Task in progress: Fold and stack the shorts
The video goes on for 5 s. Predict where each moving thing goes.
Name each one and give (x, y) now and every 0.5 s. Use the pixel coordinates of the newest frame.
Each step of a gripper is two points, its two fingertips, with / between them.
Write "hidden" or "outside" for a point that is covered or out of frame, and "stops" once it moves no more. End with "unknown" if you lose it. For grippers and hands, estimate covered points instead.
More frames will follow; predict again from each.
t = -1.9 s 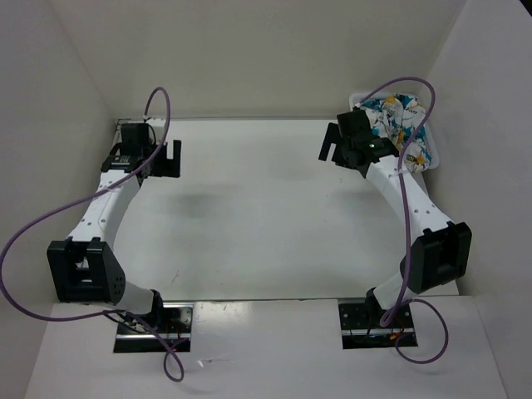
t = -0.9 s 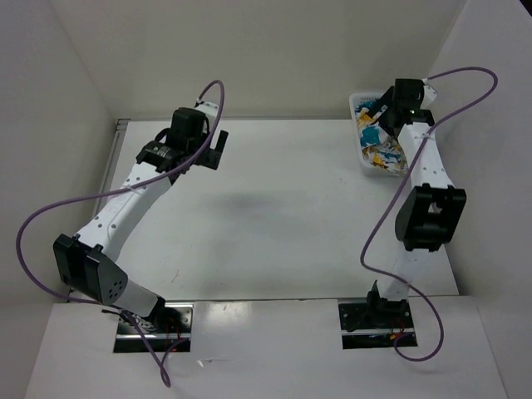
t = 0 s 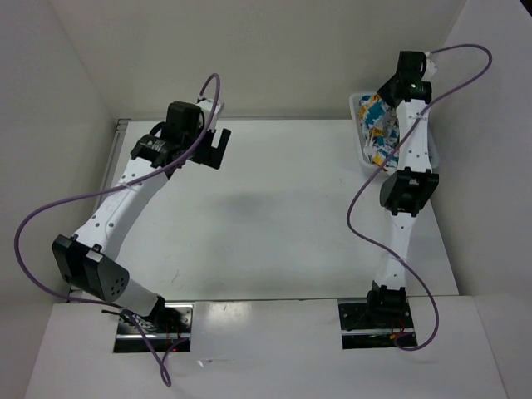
white, teal and yellow printed shorts: (388, 130) (317, 117) (264, 157) (247, 193) (249, 193) (250, 192) (248, 177) (243, 150) (247, 177) (249, 188) (249, 188)
robot's left gripper: (192, 145)/(219, 155) (184, 142)/(211, 150) (161, 133)/(188, 138) (186, 183)/(202, 187) (209, 203)/(227, 210) (225, 207)/(225, 207) (210, 161)/(210, 161) (186, 103)/(186, 103) (195, 158)/(201, 159) (203, 217)/(204, 217) (228, 220)/(236, 224)
robot's right gripper: (382, 95)/(382, 95) (338, 10)/(338, 10) (261, 109)/(288, 116) (338, 152)/(355, 158) (293, 190)/(313, 196) (288, 194)/(298, 197) (293, 169)/(293, 169) (320, 143)/(320, 143) (308, 183)/(317, 187) (273, 196)/(287, 200) (271, 198)/(274, 199)

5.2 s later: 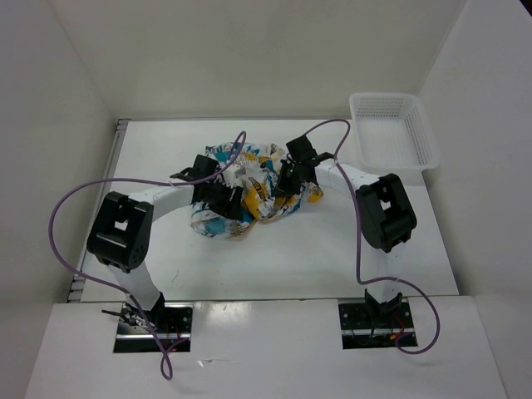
white, teal and yellow printed shorts: (249, 188) (249, 186) (250, 185) (253, 184) (253, 184) (253, 184) (254, 183) (253, 172) (252, 149) (238, 135) (240, 168)
robot's left gripper: (232, 213)/(242, 218) (232, 200)/(232, 200) (230, 199)/(238, 203) (229, 205)/(234, 207) (227, 197)/(227, 197) (232, 193)/(244, 199) (239, 198)/(239, 198) (218, 176)/(218, 176) (166, 129)/(166, 129) (130, 94)/(130, 94) (160, 117)/(177, 116)
robot's right gripper: (272, 196)/(272, 196) (276, 180)/(276, 180) (280, 172)/(280, 172) (302, 158)/(302, 158) (302, 158)/(302, 158) (304, 159)/(304, 159) (308, 158)/(308, 158) (313, 145)/(313, 145) (337, 76)/(337, 76) (345, 112)/(345, 112) (325, 183)/(329, 185)

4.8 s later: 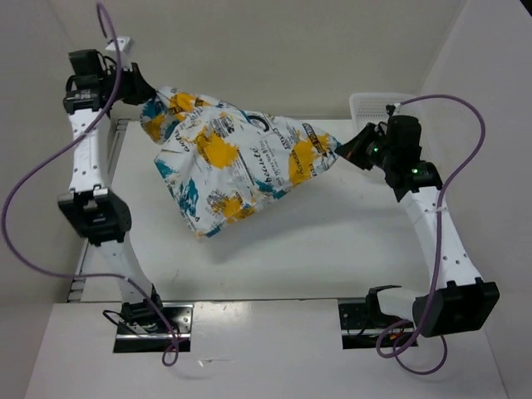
white, teal and yellow printed shorts: (233, 158) (252, 186) (253, 186) (253, 186) (253, 186) (253, 186) (249, 170) (244, 157) (253, 184) stops
robot's left gripper: (154, 91)/(156, 91) (167, 159)/(168, 159) (199, 249)/(206, 250) (212, 241)/(213, 241) (210, 231)/(213, 232) (205, 247)/(211, 248) (206, 222)/(206, 222) (168, 138)/(168, 138) (171, 226)/(182, 226) (177, 263)/(196, 262) (186, 251)/(204, 254)
robot's right gripper: (337, 149)/(337, 149) (331, 195)/(340, 201) (325, 206)/(331, 211) (326, 202)/(340, 213) (329, 207)/(329, 207) (329, 205)/(329, 205) (329, 199)/(329, 199) (328, 150)/(328, 150) (323, 212)/(337, 224) (320, 213)/(336, 229) (317, 219)/(332, 235)

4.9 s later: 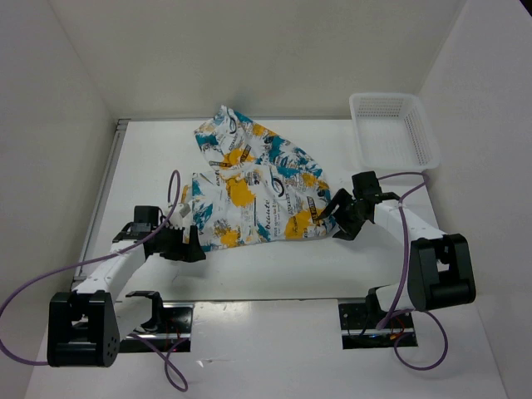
white, teal and yellow printed shorts: (254, 187) (254, 187) (254, 185) (250, 160) (250, 135) (245, 152) (228, 198) (230, 209) (234, 198) (236, 211) (238, 225)
robot's left gripper: (185, 253)/(204, 256) (196, 245)/(204, 246) (195, 233)/(195, 233) (184, 180)/(184, 180) (149, 90)/(149, 90) (91, 52)/(91, 52) (151, 85)/(151, 85) (176, 128)/(176, 128) (173, 119)/(173, 119) (178, 161)/(178, 161) (185, 211)/(185, 211)
robot's right gripper: (317, 219)/(333, 235) (317, 219)/(331, 234) (320, 223)/(329, 233) (323, 175)/(323, 175) (341, 117)/(341, 117) (382, 107)/(382, 107) (325, 161)/(325, 161) (302, 166)/(302, 166) (300, 147)/(300, 147) (304, 167)/(304, 167) (313, 189)/(313, 189)

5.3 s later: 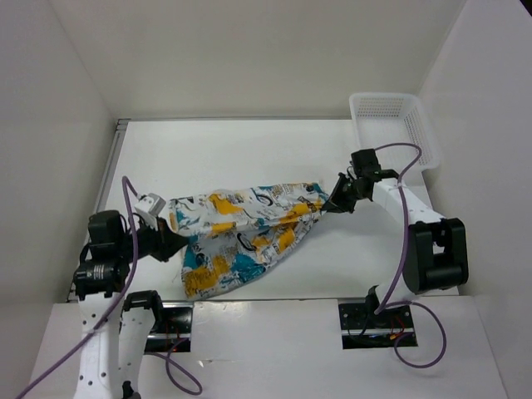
white, teal and yellow printed shorts: (240, 233) (244, 234) (243, 234) (242, 229) (240, 202) (240, 193) (240, 193) (240, 192) (239, 191) (238, 206) (237, 209)
robot's left gripper: (188, 239)/(189, 239) (191, 248)/(204, 257) (186, 226)/(204, 229) (199, 220)/(206, 221) (208, 171)/(215, 172) (187, 177)/(187, 177) (186, 228)/(195, 228) (195, 219)/(195, 219) (189, 203)/(189, 203) (187, 248)/(188, 248) (179, 215)/(195, 217)
robot's right gripper: (323, 209)/(323, 209) (319, 199)/(336, 211) (325, 197)/(335, 202) (307, 212)/(311, 214) (299, 199)/(303, 201) (299, 173)/(314, 181) (305, 188)/(325, 199) (311, 195)/(318, 199) (313, 185)/(313, 185) (312, 200)/(312, 200) (308, 193)/(330, 202)

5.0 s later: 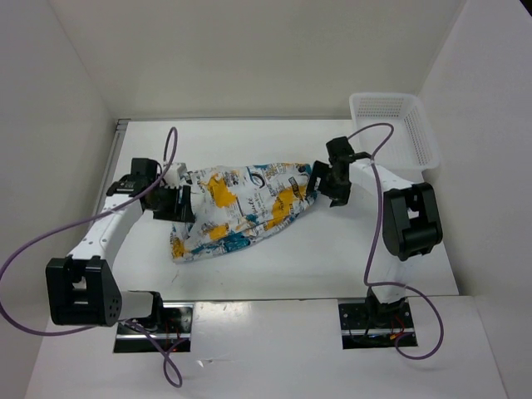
white, teal and yellow printed shorts: (237, 209) (235, 209) (232, 209) (241, 203) (258, 195) stops
robot's left gripper: (178, 219)/(194, 220) (186, 215)/(200, 216) (187, 216)/(200, 217) (186, 199)/(201, 201) (191, 200)/(204, 202) (192, 198)/(206, 199) (192, 197)/(206, 198) (193, 199)/(207, 199) (190, 213)/(201, 213) (204, 224)/(208, 224) (200, 208)/(200, 208)
robot's right gripper: (308, 196)/(330, 205) (299, 186)/(314, 192) (297, 194)/(297, 195) (314, 188)/(314, 188) (332, 175)/(332, 175) (316, 202)/(336, 208) (321, 196)/(342, 204) (316, 200)/(330, 207) (317, 200)/(337, 209) (324, 206)/(334, 210) (330, 207)/(330, 207)

